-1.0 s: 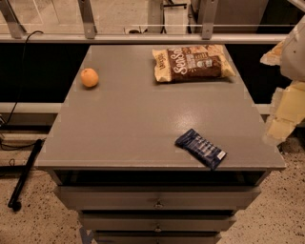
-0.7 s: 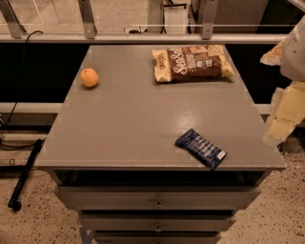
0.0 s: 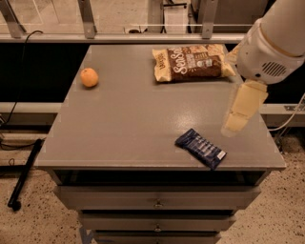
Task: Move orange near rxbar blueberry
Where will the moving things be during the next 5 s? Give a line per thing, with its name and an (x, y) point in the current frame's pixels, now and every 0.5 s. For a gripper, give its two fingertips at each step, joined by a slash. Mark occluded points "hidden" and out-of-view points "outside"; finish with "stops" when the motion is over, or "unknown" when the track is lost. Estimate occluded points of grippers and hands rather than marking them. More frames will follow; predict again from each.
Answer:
orange: (89, 78) (89, 78) (89, 78) (89, 78) (89, 78) (89, 78) (89, 78) (89, 78) (89, 78) (97, 73) (117, 78)
robot gripper with yellow fingers: (228, 134)/(225, 58) (174, 117)/(183, 49) (155, 110)/(166, 46) (144, 103)/(156, 42) (119, 88)/(136, 35) (98, 84)/(118, 39) (82, 89)/(102, 48) (78, 91)/(92, 58) (79, 86)/(87, 69) (88, 79)/(95, 65) (108, 84)/(115, 70)

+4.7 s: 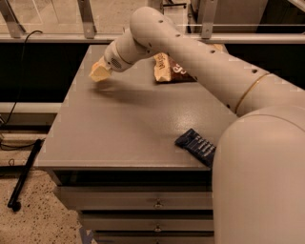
orange: (100, 71) (126, 81) (152, 91) (171, 94) (180, 101) (181, 108) (181, 113) (182, 115) stops
robot gripper with yellow fingers: (91, 77)/(98, 63) (116, 87)/(124, 73) (142, 97)/(150, 82) (161, 99)/(170, 85) (169, 105)/(178, 91) (171, 114)/(180, 98) (169, 119)/(179, 102) (168, 126)/(182, 103) (174, 133)/(193, 100) (190, 135)/(214, 91) (224, 127)/(245, 79)

